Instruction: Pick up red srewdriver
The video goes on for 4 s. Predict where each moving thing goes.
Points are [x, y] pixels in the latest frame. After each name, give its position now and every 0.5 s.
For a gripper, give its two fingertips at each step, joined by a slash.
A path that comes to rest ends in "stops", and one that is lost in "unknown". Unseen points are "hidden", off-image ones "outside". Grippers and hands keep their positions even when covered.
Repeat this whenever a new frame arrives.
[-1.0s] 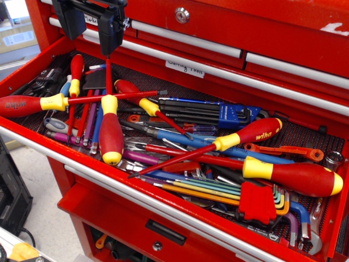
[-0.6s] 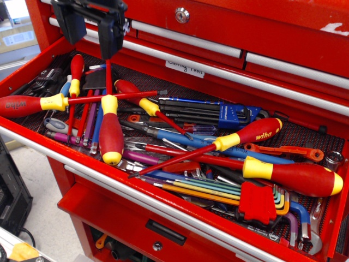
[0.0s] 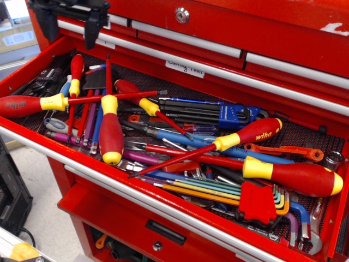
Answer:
small red and yellow screwdriver: [75, 89] [75, 89] [75, 89] [74, 89] [73, 89] [67, 88] [55, 70] [44, 56] [29, 40]
large red and yellow flathead screwdriver: [58, 102] [58, 102] [58, 102] [58, 102] [58, 103] [52, 106] [44, 121] [49, 127] [52, 126]
large red and yellow Phillips screwdriver: [111, 121] [111, 121] [111, 121] [111, 121] [111, 121] [109, 123] [112, 126] [123, 126] [129, 126]
black robot gripper: [51, 41]/[89, 49] [53, 57]/[87, 60] [60, 73]/[91, 73] [68, 73]/[96, 73] [69, 71]/[88, 71] [65, 66]/[82, 67] [46, 40]/[67, 42] [37, 24]/[58, 27] [29, 8]/[48, 11]

